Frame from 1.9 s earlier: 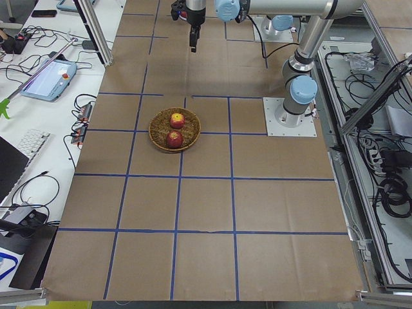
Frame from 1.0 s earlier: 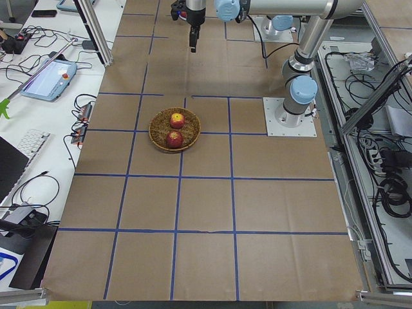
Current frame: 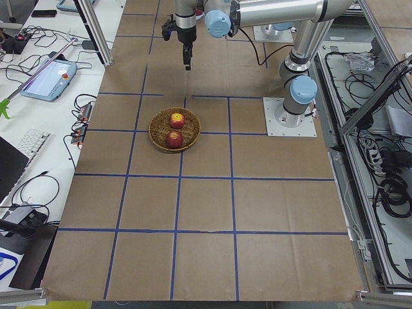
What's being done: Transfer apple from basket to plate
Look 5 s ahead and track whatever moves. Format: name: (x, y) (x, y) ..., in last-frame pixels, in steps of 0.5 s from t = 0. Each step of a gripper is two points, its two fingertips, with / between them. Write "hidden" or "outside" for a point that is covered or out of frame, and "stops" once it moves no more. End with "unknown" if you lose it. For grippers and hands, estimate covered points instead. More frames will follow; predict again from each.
red-yellow apple: (177, 120) (177, 120) (177, 120) (177, 120) (177, 118) (176, 113) (175, 108) (179, 89) (185, 64) stops
robot's left gripper: (189, 70)/(190, 58) (176, 100)/(181, 87) (168, 121)/(174, 108) (168, 124)/(174, 112) (173, 126)/(178, 113) (175, 126)/(179, 117) (172, 119)/(175, 111) (175, 88)/(177, 81) (186, 67)/(187, 61) (188, 65)/(189, 59) (184, 64)/(186, 58)

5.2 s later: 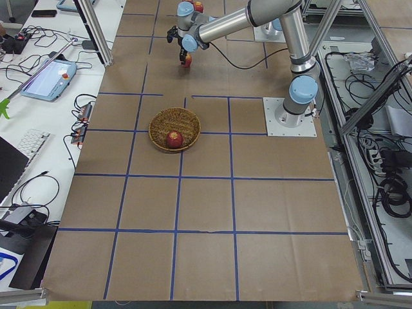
robot's left gripper: (184, 64)/(186, 58) (185, 65)/(187, 58) (185, 63)/(188, 54) (185, 50)/(188, 41) (188, 46)/(192, 35) (194, 51)/(197, 39) (194, 52)/(197, 40) (195, 49)/(198, 37) (198, 46)/(200, 34) (201, 51)/(204, 38) (202, 52)/(205, 40)
robot's right gripper: outside outside outside outside outside outside (192, 2)/outside (186, 28)/(189, 19) (183, 49)/(185, 40) (184, 60)/(186, 51) (185, 66)/(187, 57)

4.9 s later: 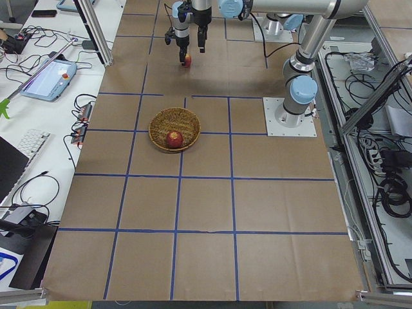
red-yellow apple: (185, 60) (185, 58) (184, 39) hidden hidden hidden hidden hidden hidden hidden hidden
robot's right gripper: (185, 66)/(187, 57) (185, 65)/(186, 59) (182, 45)/(183, 40) (185, 12)/(186, 7) outside (191, 2)/outside (192, 3)/outside (191, 1)/outside outside outside outside

